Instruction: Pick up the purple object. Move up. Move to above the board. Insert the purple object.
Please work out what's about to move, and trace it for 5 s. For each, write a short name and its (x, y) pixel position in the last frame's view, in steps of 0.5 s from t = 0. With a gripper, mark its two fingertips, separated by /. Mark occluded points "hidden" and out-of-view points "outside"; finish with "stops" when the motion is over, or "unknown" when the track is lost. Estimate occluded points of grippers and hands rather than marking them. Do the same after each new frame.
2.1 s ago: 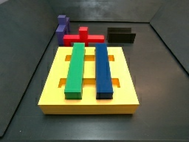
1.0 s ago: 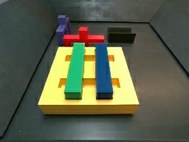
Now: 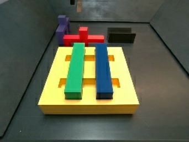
purple three-legged block: (63, 30) (63, 30) (63, 30) (63, 30) (63, 30) (63, 30) (64, 29) (64, 28) (63, 27) (62, 14) (53, 0)
robot gripper: (79, 12)/(72, 4) (68, 19)/(67, 12) (60, 26)/(63, 19) (60, 25)/(64, 19) (61, 25)/(64, 19) (61, 25)/(64, 19) (62, 22)/(64, 19) (62, 21)/(64, 18) (61, 20)/(63, 17) (60, 7)/(61, 4) outside

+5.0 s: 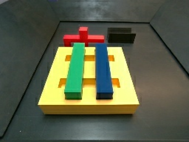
purple three-legged block: (53, 0) (70, 0) (87, 0) (91, 0) (91, 0) (88, 3) (86, 25) (87, 53) (89, 57) (90, 59) (90, 60)
robot gripper: outside outside outside outside outside outside outside (97, 41)/(75, 41) (99, 47)/(78, 47) (100, 50)/(80, 50) (101, 51)/(81, 51)

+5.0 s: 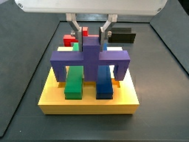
purple three-legged block: (90, 60) (91, 60) (87, 60) (88, 61) (91, 64) (90, 67) (90, 68) (90, 68) (89, 68) (91, 65) (87, 68)
robot gripper: (101, 51)/(81, 51) (101, 50)/(82, 50) (97, 50)/(77, 50) (98, 51)/(78, 52) (101, 55)/(82, 55) (100, 58)/(81, 58) (100, 60)/(81, 60) (100, 60)/(82, 59) (99, 60)/(80, 60) (101, 57)/(82, 57) (97, 60)/(79, 60)

